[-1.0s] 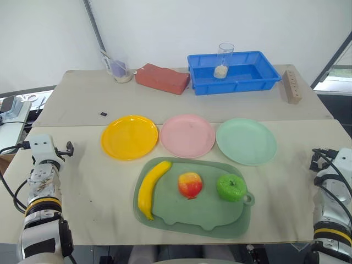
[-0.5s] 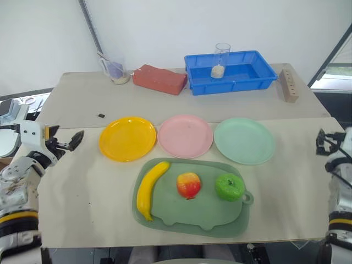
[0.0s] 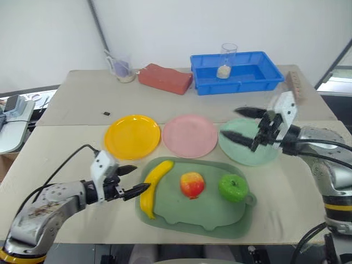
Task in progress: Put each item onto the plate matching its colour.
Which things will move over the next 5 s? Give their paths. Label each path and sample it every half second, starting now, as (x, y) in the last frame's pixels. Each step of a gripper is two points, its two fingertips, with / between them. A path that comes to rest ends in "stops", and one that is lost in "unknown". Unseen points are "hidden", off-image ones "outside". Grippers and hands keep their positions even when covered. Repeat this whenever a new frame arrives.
yellow banana: (150, 187) (148, 186) (145, 183) (120, 128) (130, 136) stops
red-yellow pomegranate: (190, 185) (190, 185) (190, 185) (190, 185) (190, 185) (190, 185) (190, 185) (189, 178) (185, 145) (191, 126) (193, 134)
left gripper: (137, 167)/(151, 184) (150, 166)/(162, 180) (149, 166)/(157, 173) (117, 116)/(127, 120) (123, 118)/(140, 128) (151, 131)/(155, 160) (159, 165)/(155, 199) (158, 159)/(156, 192) (150, 136)/(156, 163) (145, 127)/(156, 149) (161, 142)/(164, 170)
right gripper: (234, 111)/(220, 131) (211, 147)/(209, 177) (207, 140)/(203, 171) (188, 103)/(175, 130) (188, 111)/(175, 136) (195, 158)/(193, 185) (188, 169)/(189, 194) (187, 164)/(188, 186) (187, 131)/(183, 151) (195, 114)/(185, 126) (210, 133)/(204, 154)

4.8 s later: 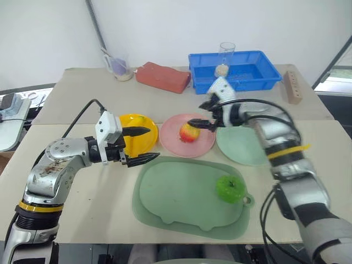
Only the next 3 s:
red-yellow pomegranate: (190, 132) (197, 137) (203, 138) (204, 140) (205, 140) (204, 140) (201, 140)
green apple: (232, 188) (232, 188) (230, 182) (232, 180) (250, 134) (249, 136) (251, 137)
left gripper: (151, 130)/(160, 153) (176, 160)/(171, 194) (178, 168)/(171, 202) (179, 169)/(172, 203) (183, 141)/(183, 171) (182, 131)/(185, 161) (122, 126)/(134, 146)
right gripper: (199, 107)/(188, 122) (227, 172)/(229, 201) (224, 168)/(224, 196) (226, 168)/(225, 193) (249, 122)/(238, 139) (252, 122)/(238, 137) (270, 136)/(256, 154)

